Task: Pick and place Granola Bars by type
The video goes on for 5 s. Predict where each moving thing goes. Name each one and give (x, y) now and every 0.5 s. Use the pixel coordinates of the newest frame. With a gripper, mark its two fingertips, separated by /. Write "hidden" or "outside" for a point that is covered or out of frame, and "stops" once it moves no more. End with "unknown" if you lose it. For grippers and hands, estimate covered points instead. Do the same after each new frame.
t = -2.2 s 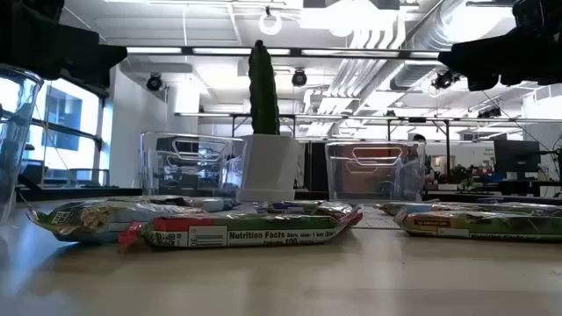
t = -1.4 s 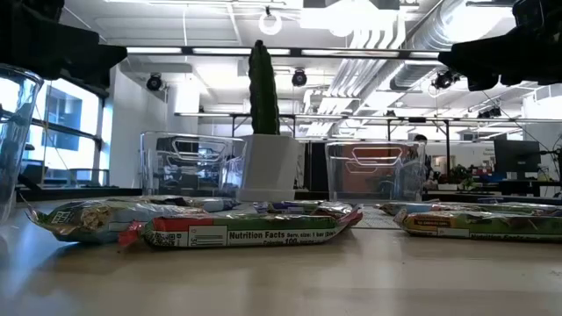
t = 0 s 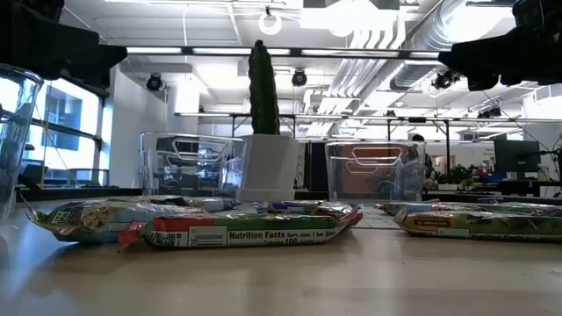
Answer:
robot's left gripper: (126, 56)/(100, 43) (126, 56)/(100, 44) (126, 56)/(100, 43) (126, 56)/(100, 43) (126, 56)/(100, 43) (126, 56)/(100, 43) (126, 56)/(100, 43) (128, 21)/(105, 6) (118, 15)/outside (112, 6)/outside (112, 6)/outside

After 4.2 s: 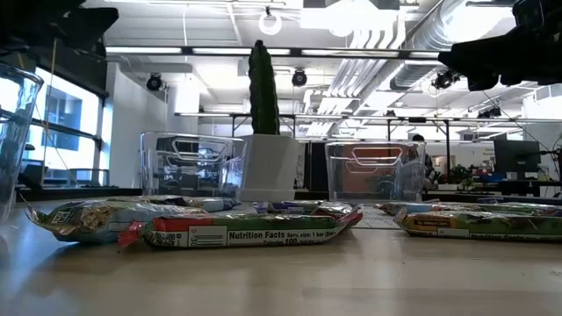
robot's left gripper: (115, 9)/outside (112, 6)/outside (112, 6)/outside (112, 6)/outside (112, 6)/outside (112, 6)/outside (112, 6)/outside (112, 6)/outside (112, 6)/outside outside (112, 10)/outside

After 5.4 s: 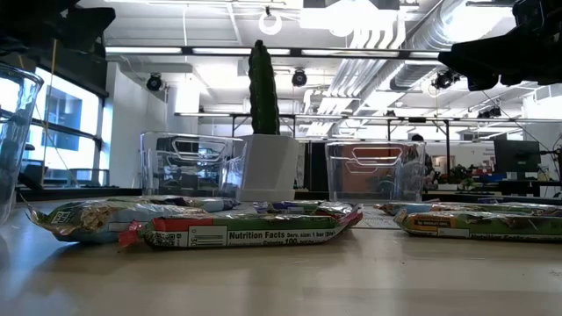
robot's left gripper: (112, 10)/outside (112, 10)/outside outside outside (123, 4)/outside outside outside (142, 14)/(151, 6) (147, 10)/outside stops
robot's right gripper: (450, 51)/(440, 57) (450, 51)/(440, 57) (450, 51)/(440, 57) (450, 51)/(440, 57) (450, 51)/(440, 57) (446, 54)/(438, 60) outside outside outside (384, 7)/(383, 21) (509, 140)/(518, 142)

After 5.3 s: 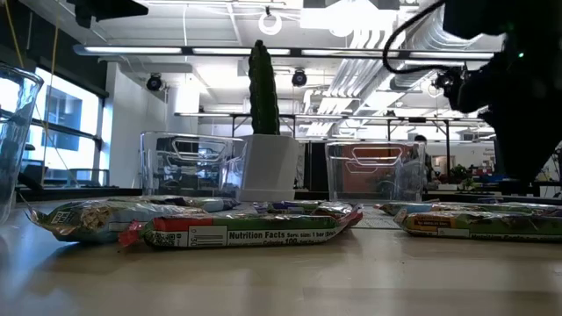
blue granola bar: (522, 205) (522, 205) (528, 200) (488, 170) (388, 111) (367, 155) (364, 196) stops
robot's left gripper: (151, 8)/outside (151, 7)/outside (151, 7)/outside (151, 7)/outside (151, 7)/outside (151, 7)/outside (151, 7)/outside outside outside outside outside
robot's right gripper: (511, 181)/(522, 181) (509, 211)/(521, 211) (524, 221)/(532, 220) (442, 142)/(444, 143) (354, 84)/(356, 84) (360, 163)/(363, 161) (353, 135)/(358, 133) (347, 63)/(348, 65) (343, 55)/(342, 58) (402, 68)/(402, 75) (475, 163)/(475, 164)

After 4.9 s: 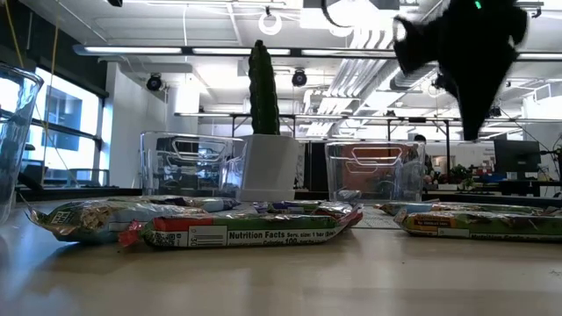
green and red granola bar: (488, 211) (488, 211) (435, 163) (382, 116) (305, 51) (230, 70) (212, 112) (202, 142) (201, 143) (196, 147) (201, 175)
robot's right gripper: (468, 142)/(467, 143) (478, 205)/(480, 205) (475, 222)/(475, 221) (469, 186)/(467, 188) (296, 53)/(299, 57) (228, 74)/(233, 76) (210, 116)/(215, 116) (201, 147)/(206, 146) (203, 149)/(208, 148) (192, 136)/(197, 135) (206, 150)/(211, 150)

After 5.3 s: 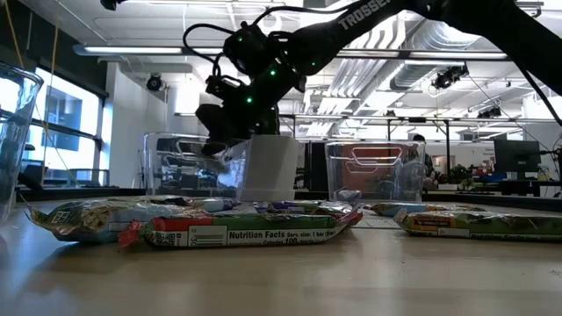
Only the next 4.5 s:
light blue granola bar: (114, 220) (114, 220) (114, 220) (114, 220) (114, 220) (114, 220) (114, 220) (114, 220) (117, 219) (136, 215)
robot's left gripper: outside outside outside outside outside outside (184, 33)/(185, 10) (164, 135)/(176, 120) (146, 215)/(167, 213) (178, 215)/(194, 215)
robot's right gripper: (210, 156)/(217, 154) (200, 69)/(207, 74) outside/(276, 13) (328, 9)/(325, 22) outside outside outside (422, 13)/(408, 25) (450, 20)/(431, 29) (464, 15)/(441, 26)

